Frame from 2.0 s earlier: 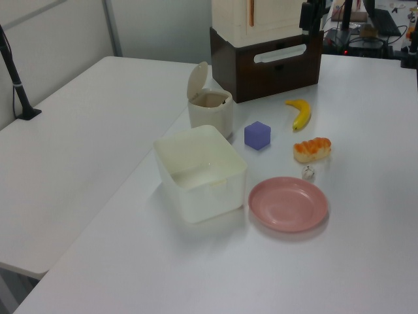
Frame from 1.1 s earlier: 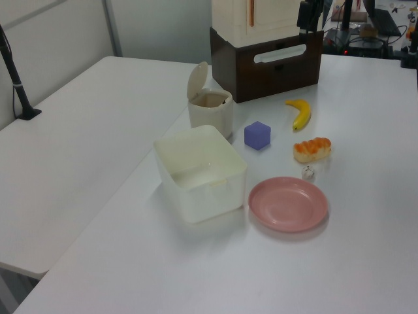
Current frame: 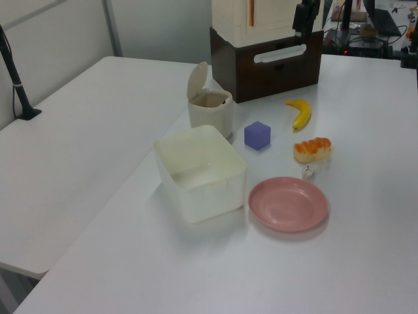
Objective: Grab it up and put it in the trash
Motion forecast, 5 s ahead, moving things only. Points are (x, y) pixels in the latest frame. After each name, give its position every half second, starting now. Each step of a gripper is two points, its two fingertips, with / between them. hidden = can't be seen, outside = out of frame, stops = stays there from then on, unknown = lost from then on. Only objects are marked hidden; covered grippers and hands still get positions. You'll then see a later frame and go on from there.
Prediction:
crumpled white paper ball: (308, 173) (308, 173) (308, 173) (308, 173) (308, 173) (308, 173) (308, 173) (308, 173) (300, 170) (294, 173) (293, 173)
gripper: (307, 37)/(297, 47) (316, 98)/(317, 117) (325, 121)/(334, 145) (315, 133)/(322, 158) (310, 142)/(314, 168) (313, 149)/(318, 176) (313, 151)/(317, 175) (312, 154)/(316, 177) (309, 164)/(309, 166) (304, 156)/(308, 169) (298, 143)/(304, 169)

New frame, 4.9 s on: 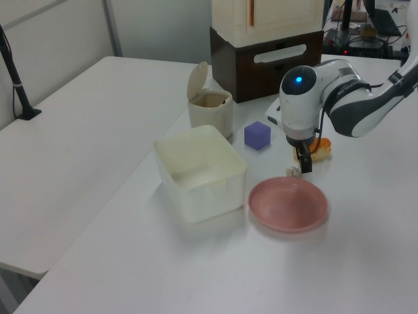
crumpled white paper ball: (293, 173) (293, 173) (289, 175) (284, 168) (264, 145) (231, 107) (212, 83) hidden hidden hidden hidden
pink plate: (288, 204) (288, 204) (300, 198) (303, 196) stops
gripper: (299, 143)/(304, 170) (293, 153)/(300, 179) (288, 162)/(293, 180) (289, 169)/(290, 175) (260, 130)/(259, 135) (233, 96)/(229, 100) (216, 87)/(211, 90) (222, 83)/(206, 89) (237, 77)/(216, 89) (281, 50)/(268, 65) (313, 33)/(299, 44)

